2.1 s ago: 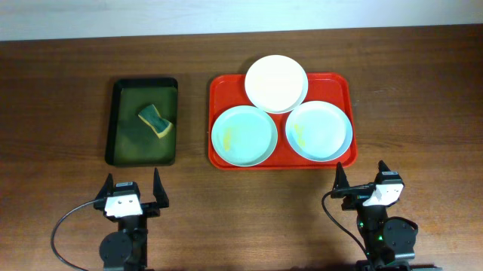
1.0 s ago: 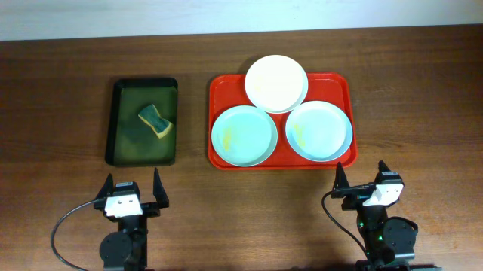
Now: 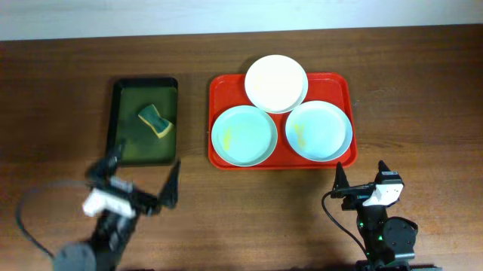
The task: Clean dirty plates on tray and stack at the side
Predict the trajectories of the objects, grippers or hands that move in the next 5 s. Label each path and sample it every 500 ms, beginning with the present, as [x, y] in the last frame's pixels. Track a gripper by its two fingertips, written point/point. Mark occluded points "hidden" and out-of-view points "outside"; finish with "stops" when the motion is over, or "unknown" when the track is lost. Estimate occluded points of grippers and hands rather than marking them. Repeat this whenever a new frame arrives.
green and yellow sponge: [155, 121] [155, 121] [155, 122] [155, 125] [155, 128] [152, 130] [146, 131] [147, 130] [146, 130] [144, 127] [144, 118]
robot's left gripper: [122, 148]/[172, 166] [126, 91]/[165, 88] [140, 117]/[160, 103] [145, 123]/[152, 118] [157, 130]/[159, 129] [146, 143]/[169, 125] [125, 139]/[152, 121] [136, 146]/[163, 127] [119, 126]/[143, 110] [128, 132]/[151, 118] [126, 94]/[126, 94]

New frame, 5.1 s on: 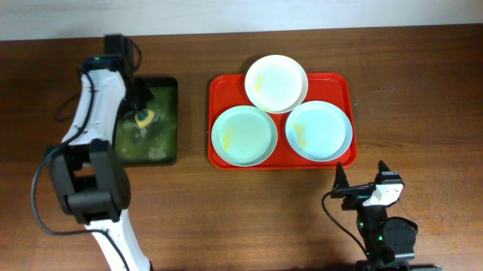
green and yellow sponge: [144, 117] [205, 132] [240, 140] [237, 138] [237, 139] [237, 142] [238, 137] [224, 131] [165, 125] [131, 121] [131, 120]
pale green plate: [244, 135] [244, 135] [244, 135] [244, 135] [245, 136] [246, 136] [245, 136] [245, 136] [256, 107] [257, 102] [342, 104]
robot's left gripper: [136, 107]/[136, 107] [210, 101]/[210, 101] [237, 129]/[237, 129] [238, 129]/[238, 129] [238, 129]/[238, 129] [242, 137]/[248, 137] [222, 119]/[222, 119] [221, 129]/[221, 129] [159, 105]/[159, 105] [123, 115]/[123, 115] [123, 115]/[123, 115]
robot's right gripper: [338, 161]/[380, 160] [338, 161]/[380, 160] [331, 166]/[372, 146] [285, 119]/[300, 119] [271, 136]/[280, 135] [280, 135]/[280, 135] [278, 136]/[278, 136] [279, 134]/[279, 134] [281, 97]/[281, 97] [268, 83]/[269, 82] [403, 93]/[403, 93]

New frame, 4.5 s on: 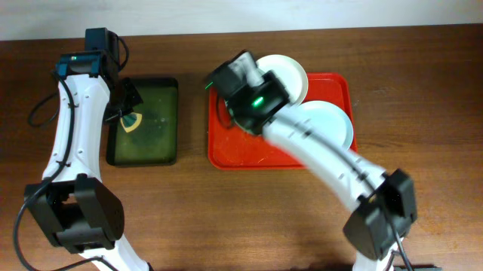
green and yellow sponge: [131, 121] [131, 120] [132, 119] [134, 118] [148, 114] [180, 112] [214, 115] [233, 122] [187, 120] [154, 113] [189, 116]
pale green plate: [257, 103] [348, 104] [397, 104] stops
white plate: [276, 84] [276, 84] [276, 84] [265, 97] [248, 115] [242, 119] [240, 119] [238, 120] [245, 105] [252, 96] [250, 122]
robot's left gripper: [123, 115]/[123, 115] [123, 114]/[123, 114] [125, 111]/[125, 111] [126, 111]/[126, 111] [126, 111]/[126, 111] [217, 108]/[217, 108] [218, 111]/[218, 111] [239, 116]/[239, 116] [194, 103]/[194, 103] [133, 106]/[133, 106] [173, 103]/[173, 103]
robot's right gripper: [270, 84]/[271, 84] [409, 95]/[409, 95] [353, 52]/[373, 60] [299, 81]/[299, 81] [270, 106]/[281, 104] [274, 118]/[274, 118] [273, 118]/[274, 118] [270, 120]/[270, 120] [271, 118]/[271, 118] [257, 72]/[257, 72] [285, 110]/[285, 110]

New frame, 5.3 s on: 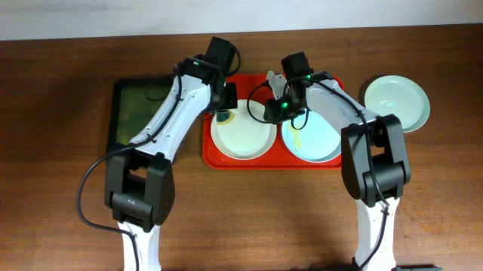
green and yellow sponge: [224, 117] [234, 128] [230, 128] [220, 129] hidden [143, 117] [135, 122] stops
white plate: [244, 129] [244, 129] [243, 128] [241, 126] [240, 126] [253, 93] [291, 90] [398, 95] [398, 103] stops
robot's left gripper: [221, 105]/[222, 105] [228, 115]/[236, 114] [235, 117]/[235, 117] [212, 119]/[212, 119] [212, 119]/[212, 119] [124, 110]/[124, 110] [123, 117]/[123, 117] stops
robot's right gripper: [267, 119]/[275, 117] [267, 119]/[275, 116] [267, 118]/[275, 116] [271, 117]/[271, 117] [271, 116]/[271, 116] [273, 70]/[273, 70] [307, 70]/[307, 69] [439, 97]/[439, 97] [364, 85]/[381, 89] [338, 113]/[348, 111] [330, 132]/[339, 130]

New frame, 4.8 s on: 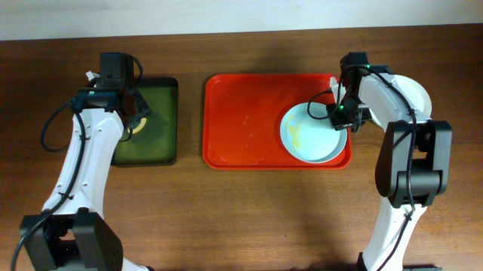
green and yellow sponge: [138, 123] [138, 123] [210, 121] hidden hidden [228, 124] hidden [127, 121] [127, 121] [130, 119] [149, 122]
light blue plate: [313, 132] [300, 134] [257, 129] [254, 129] [250, 128] [249, 128] [254, 127] [272, 93] [328, 72] [382, 91] [398, 103]
robot's left gripper: [125, 118]/[125, 118] [125, 117]/[125, 117] [201, 111]/[201, 111] [251, 126]/[251, 126] [251, 110]/[251, 110] [227, 99]/[227, 99] [215, 127]/[215, 127] [118, 111]/[118, 111] [118, 114]/[118, 114] [119, 114]/[119, 114] [150, 119]/[151, 119]
robot's right gripper: [341, 126]/[350, 124] [326, 135]/[340, 135] [290, 127]/[290, 127] [288, 127]/[288, 127] [286, 128]/[286, 128] [282, 130]/[282, 130] [280, 132]/[281, 132] [291, 64]/[291, 63] [342, 56]/[342, 56] [444, 100]/[446, 101] [376, 71]/[409, 84]

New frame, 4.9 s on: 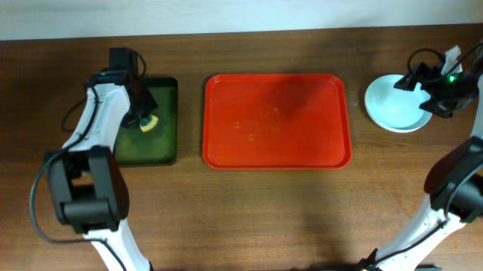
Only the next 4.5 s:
robot's left gripper: [139, 113]/[139, 113] [109, 119]/[145, 104] [135, 158]/[173, 150] [135, 163]/[173, 155] [136, 163]/[174, 156] [136, 163]/[174, 155] [136, 167]/[174, 159] [124, 171]/[165, 173] [120, 174]/[161, 172] [116, 175]/[156, 171]
robot's right gripper: [394, 82]/[424, 100] [352, 101]/[396, 98] [341, 138]/[380, 138] [328, 145]/[366, 142] [324, 168]/[365, 158] [329, 165]/[370, 158] stops

